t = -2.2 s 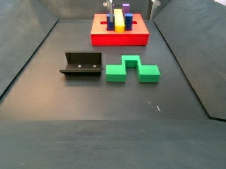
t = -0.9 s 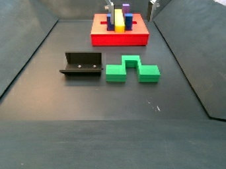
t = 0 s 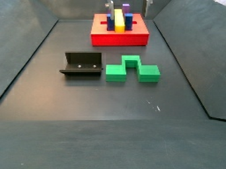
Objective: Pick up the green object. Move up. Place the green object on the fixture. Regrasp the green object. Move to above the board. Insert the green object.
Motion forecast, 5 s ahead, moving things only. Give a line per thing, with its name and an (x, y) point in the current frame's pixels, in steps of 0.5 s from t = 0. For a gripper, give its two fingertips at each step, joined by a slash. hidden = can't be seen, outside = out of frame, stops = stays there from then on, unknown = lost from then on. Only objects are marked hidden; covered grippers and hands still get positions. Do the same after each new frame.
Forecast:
gripper: (112, 17)/(142, 16) (113, 21)/(143, 20) (114, 23)/(144, 21) (110, 32)/(137, 32) (110, 42)/(135, 43) (110, 49)/(135, 51) (117, 52)/(142, 54) (121, 52)/(145, 54) (116, 53)/(140, 55) (115, 54)/(139, 56) (115, 57)/(139, 59)

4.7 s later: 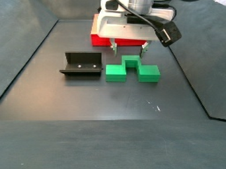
green arch-shaped block: (133, 69) (133, 69) (133, 69) (133, 69) (133, 69) (133, 69) (131, 67) (128, 66) (129, 56) (131, 55) (132, 57)
gripper: (115, 55)/(139, 56) (116, 59)/(139, 60) (116, 60)/(139, 61) (117, 62)/(140, 62) (118, 63)/(140, 64) (124, 63)/(134, 63) (122, 61)/(133, 61) (121, 60)/(131, 60) (121, 49)/(132, 49) (122, 49)/(133, 50) (124, 52)/(135, 52)

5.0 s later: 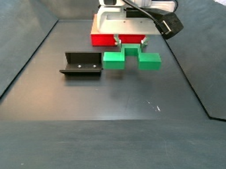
green arch-shaped block: (132, 57) (133, 59) (126, 52) (115, 47) (101, 44) (87, 40) (81, 45) (76, 52) (76, 56) stops
gripper: (124, 52)/(135, 52) (124, 53)/(135, 53) (122, 50)/(133, 50) (106, 33)/(117, 33) (93, 27)/(105, 28) (83, 28)/(95, 29) (78, 39)/(89, 39) (72, 44)/(83, 44) (65, 44)/(89, 44) (57, 35)/(84, 36) (55, 27)/(83, 26)

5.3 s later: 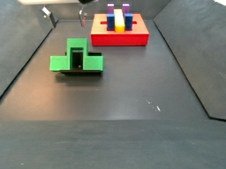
gripper: (54, 26)/(81, 25) (51, 20)/(78, 22) (55, 15)/(81, 18) (58, 16)/(85, 16) (60, 24)/(86, 23) (60, 32)/(86, 31) (62, 38)/(88, 38) (66, 43)/(91, 43) (64, 46)/(90, 46) (65, 50)/(90, 50) (68, 50)/(84, 50)

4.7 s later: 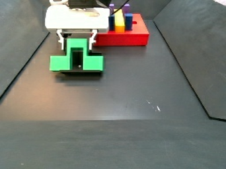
green arch-shaped block: (77, 56) (76, 55) (76, 54) (75, 52) (75, 50) hidden hidden hidden hidden hidden hidden
gripper: (64, 50)/(89, 50) (70, 50)/(82, 50) (70, 48)/(82, 48) (70, 46)/(82, 46) (70, 45)/(82, 45) outside outside outside outside outside outside

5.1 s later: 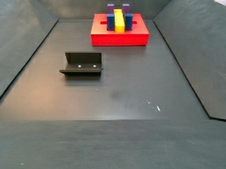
green arch-shaped block: hidden (114, 0) (116, 1) (117, 5) (118, 7) (120, 7) (120, 7) (119, 9) (119, 11) stops
gripper: outside outside outside outside outside outside outside (113, 2)/(122, 2) (113, 4)/(122, 4) (114, 5)/(123, 5) (115, 6)/(123, 6)

